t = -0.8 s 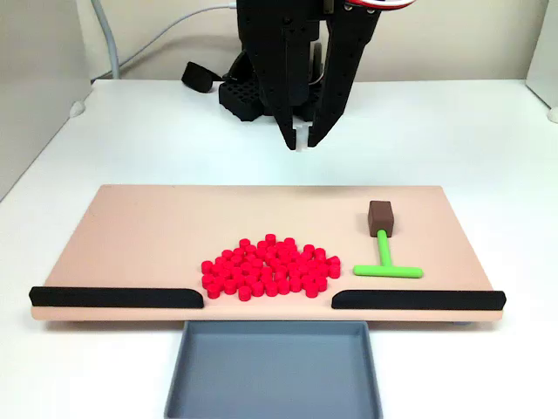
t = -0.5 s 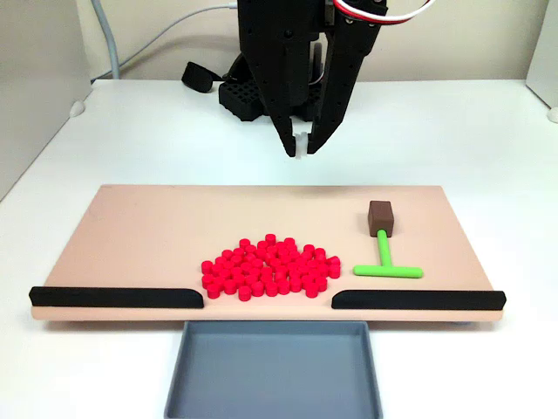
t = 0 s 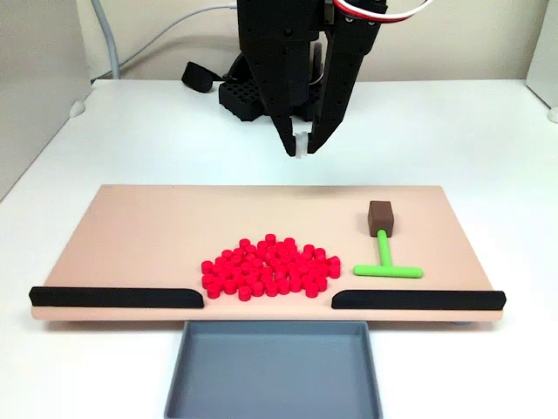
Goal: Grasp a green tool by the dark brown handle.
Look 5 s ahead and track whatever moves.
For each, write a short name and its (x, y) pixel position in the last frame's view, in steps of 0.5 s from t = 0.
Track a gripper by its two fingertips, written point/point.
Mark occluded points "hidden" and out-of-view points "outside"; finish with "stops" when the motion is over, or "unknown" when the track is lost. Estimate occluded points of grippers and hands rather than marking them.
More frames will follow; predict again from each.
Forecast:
green T-shaped tool with brown handle: (384, 242) (384, 242) (384, 242) (384, 242) (384, 242) (384, 242) (384, 242) (384, 242) (382, 242) (377, 243) (377, 230)
gripper: (297, 154)/(297, 154) (302, 153)/(302, 153) (322, 152)/(322, 152) (333, 163)/(333, 163) (342, 179)/(355, 179) (355, 192)/(401, 194) (356, 208)/(399, 209) (354, 215)/(396, 215) (352, 223)/(389, 223) (353, 221)/(369, 221) (363, 219)/(378, 219)

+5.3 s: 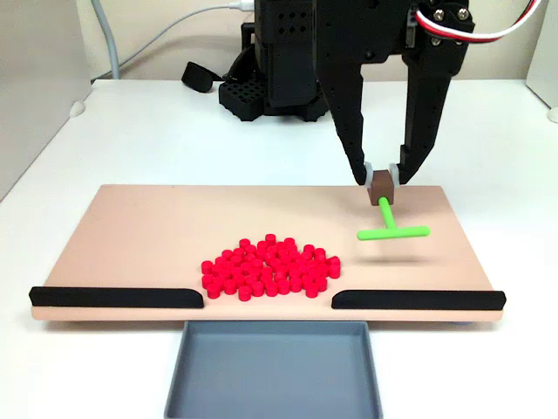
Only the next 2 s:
green T-shaped tool with brown handle: (386, 208) (350, 180) (311, 175) (266, 175) (265, 172)
gripper: (368, 188)/(383, 188) (330, 157)/(344, 156) (289, 153)/(304, 153) (250, 150)/(265, 150) (249, 150)/(264, 149)

